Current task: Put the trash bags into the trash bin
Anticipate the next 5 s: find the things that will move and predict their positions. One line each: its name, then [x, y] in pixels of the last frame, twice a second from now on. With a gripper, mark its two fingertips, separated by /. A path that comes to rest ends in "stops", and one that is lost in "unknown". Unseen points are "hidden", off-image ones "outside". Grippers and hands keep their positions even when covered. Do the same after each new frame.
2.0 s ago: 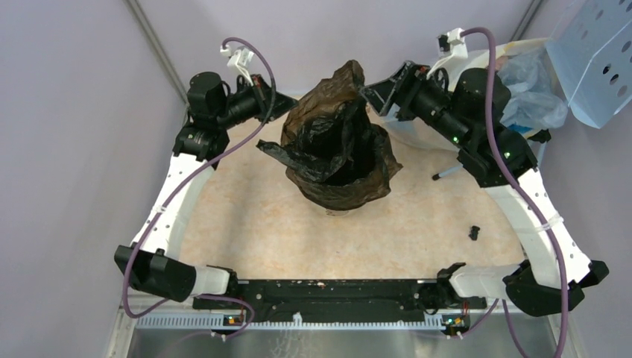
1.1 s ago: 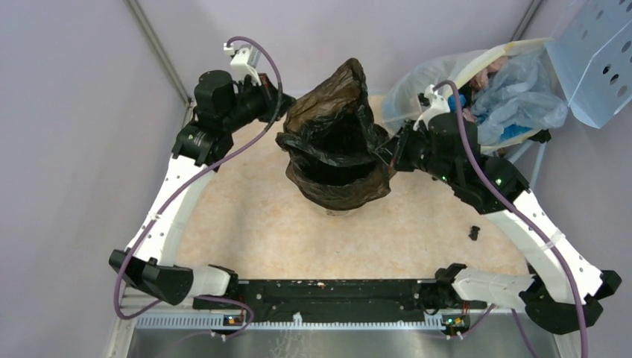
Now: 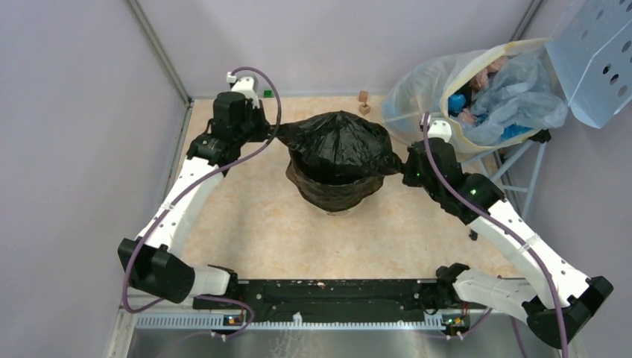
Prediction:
robot's left gripper: [269, 125]/[269, 125] [263, 119]/[284, 119] [269, 138]/[291, 140] [262, 146]/[285, 144] [259, 143]/[277, 132] [270, 154]/[286, 139] [278, 156]/[285, 151] [279, 155]/[279, 155] [278, 160]/[278, 160] [276, 170]/[276, 170] [266, 153]/[266, 153]
robot's right gripper: [405, 166]/[406, 166] [369, 161]/[389, 153] [346, 195]/[363, 181] [326, 206]/[342, 187] [306, 202]/[317, 178] [296, 228]/[304, 206] [300, 232]/[311, 211] [341, 204]/[361, 188] [369, 194]/[372, 192] [393, 190]/[393, 190] [397, 170]/[397, 170]

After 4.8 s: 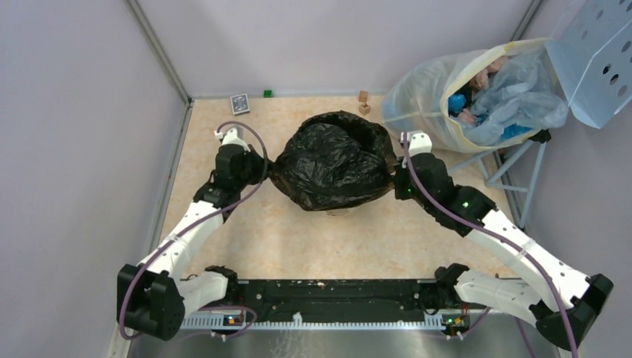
robot's left gripper: [272, 164]/[272, 164] [261, 146]/[261, 146] [274, 158]/[274, 158] [271, 152]/[271, 152] [271, 153]/[271, 153] [276, 150]/[276, 150] [275, 151]/[275, 151] [275, 150]/[275, 150] [275, 150]/[275, 150] [281, 137]/[281, 137] [288, 143]/[288, 143]
robot's right gripper: [394, 178]/[395, 178] [394, 163]/[394, 163] [385, 167]/[403, 161] [333, 170]/[345, 150] [327, 173]/[328, 172] [333, 112]/[340, 107] [322, 141]/[341, 117] [316, 160]/[333, 132] [329, 149]/[331, 146] [347, 100]/[347, 100] [354, 105]/[355, 105]

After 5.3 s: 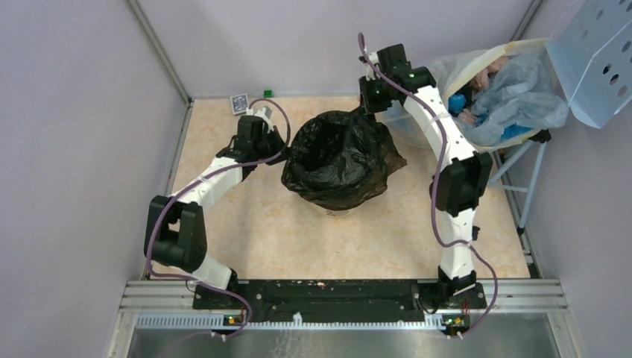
black trash bag: [341, 159] [341, 159] [342, 159] [347, 161] [351, 162] [355, 159] [356, 160] [357, 165] stops
small beige trash bin: [338, 165] [338, 165] [339, 165] [344, 166] [350, 168] [354, 169] stops
robot's left gripper: [293, 154]/[293, 154] [293, 155]/[293, 155] [291, 157]/[291, 157] [292, 157]/[292, 157] [293, 156]/[293, 156] [292, 154]/[292, 154] [294, 155]/[294, 155] [297, 156]/[297, 156] [305, 160]/[305, 160] [304, 171]/[304, 171] [301, 170]/[301, 170]
robot's right gripper: [360, 114]/[363, 113] [371, 104]/[389, 100] [362, 128]/[379, 120] [392, 141]/[393, 141] [383, 130]/[384, 130] [377, 133]/[378, 133] [397, 129]/[398, 129] [409, 139]/[410, 139] [401, 175]/[401, 175] [399, 186]/[399, 186] [402, 180]/[403, 180]

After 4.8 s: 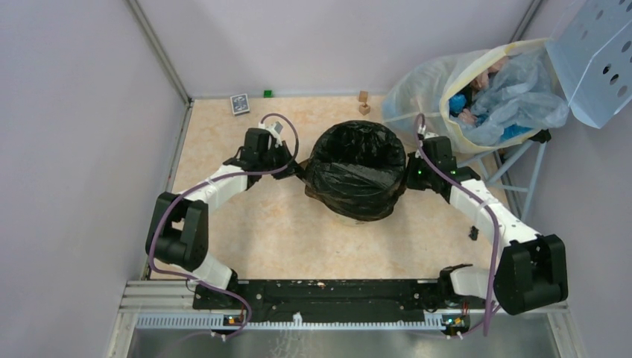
robot's left gripper: [303, 171]/[303, 171] [296, 170]/[296, 170] [278, 171]/[297, 164] [306, 217]/[317, 207] [324, 215]/[331, 208] [332, 215]/[339, 207] [337, 210]/[338, 209] [325, 215]/[325, 215] [312, 217]/[320, 214] [294, 176]/[310, 174] [303, 134]/[318, 132]
robot's right gripper: [401, 182]/[401, 182] [413, 168]/[416, 168] [410, 180]/[425, 181] [391, 202]/[399, 206] [388, 197]/[394, 201] [387, 207]/[388, 207] [386, 217]/[386, 218] [403, 184]/[414, 185] [367, 160]/[367, 160] [359, 180]/[360, 180] [360, 190]/[360, 190]

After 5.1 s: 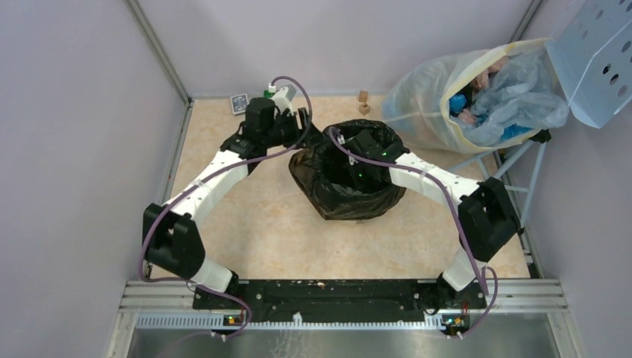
black trash bag: [350, 170] [348, 168] [349, 169] [352, 169] [353, 169] [354, 170] [354, 170] [353, 166] [344, 147] stops
small beige trash bin: [355, 173] [354, 172] [355, 173] [357, 173] [357, 173] [357, 173] [357, 173] [356, 169] [347, 150] stops
robot's left gripper: [312, 138]/[325, 137] [319, 144]/[332, 142] [309, 138]/[326, 136] [290, 131]/[309, 128] [288, 134]/[307, 131] [277, 140]/[298, 139] [295, 143]/[321, 149] [310, 142]/[324, 147] [311, 124]/[311, 124] [293, 122]/[321, 126] [242, 183]/[264, 172]
robot's right gripper: [358, 193]/[358, 193] [357, 203]/[357, 203] [356, 207]/[356, 207] [348, 211]/[368, 204] [350, 193]/[361, 189] [353, 154]/[365, 150] [403, 162]/[427, 158] [417, 181]/[439, 181] [410, 186]/[430, 185] [392, 194]/[417, 191] [414, 180]/[441, 187]

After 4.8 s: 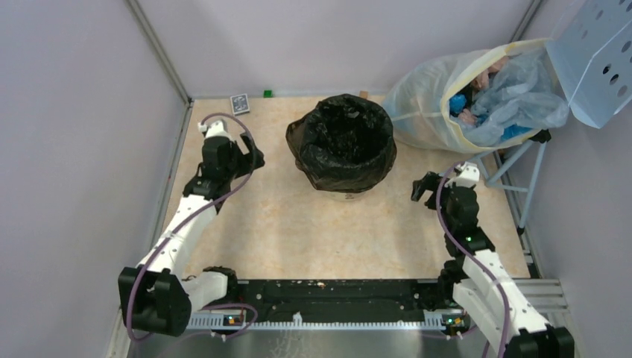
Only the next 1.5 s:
robot's left gripper: [237, 164]/[262, 154] [241, 183]/[264, 174] [229, 170]/[255, 165] [233, 174]/[258, 175]
robot's right gripper: [415, 182]/[441, 188] [419, 171]/[448, 176] [429, 175]/[458, 181] [431, 171]/[460, 178]

